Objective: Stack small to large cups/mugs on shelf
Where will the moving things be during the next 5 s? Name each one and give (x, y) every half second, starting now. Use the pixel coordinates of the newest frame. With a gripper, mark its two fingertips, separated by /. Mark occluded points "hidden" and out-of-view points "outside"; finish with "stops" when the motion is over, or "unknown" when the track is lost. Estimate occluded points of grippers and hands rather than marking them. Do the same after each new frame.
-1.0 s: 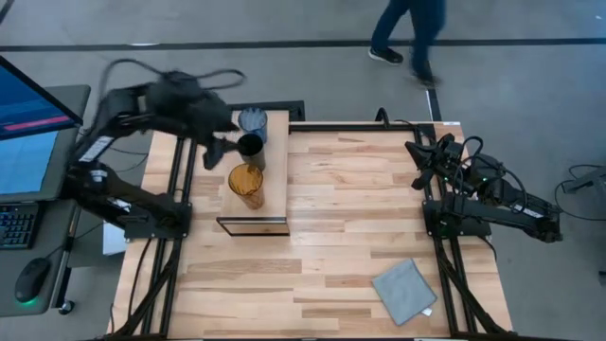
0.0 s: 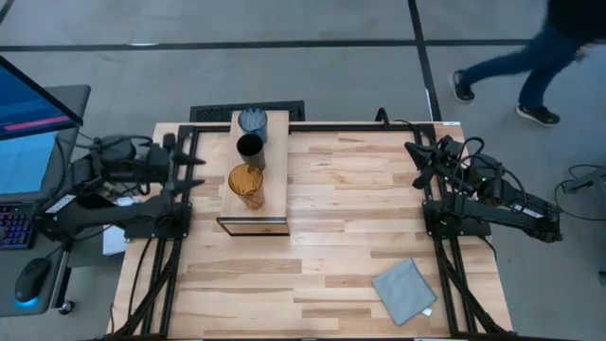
robot's left gripper: (206, 160)/(206, 176) (207, 155)/(209, 169) (200, 144)/(200, 144) (207, 150)/(207, 150) (220, 155)/(220, 155) (225, 160)/(225, 160) stops
robot's right gripper: (405, 144)/(405, 143) (405, 144)/(405, 143) (403, 146)/(404, 145) (396, 150)/(396, 148) (392, 152)/(392, 151) (387, 157)/(387, 156) (381, 165)/(381, 165) stops

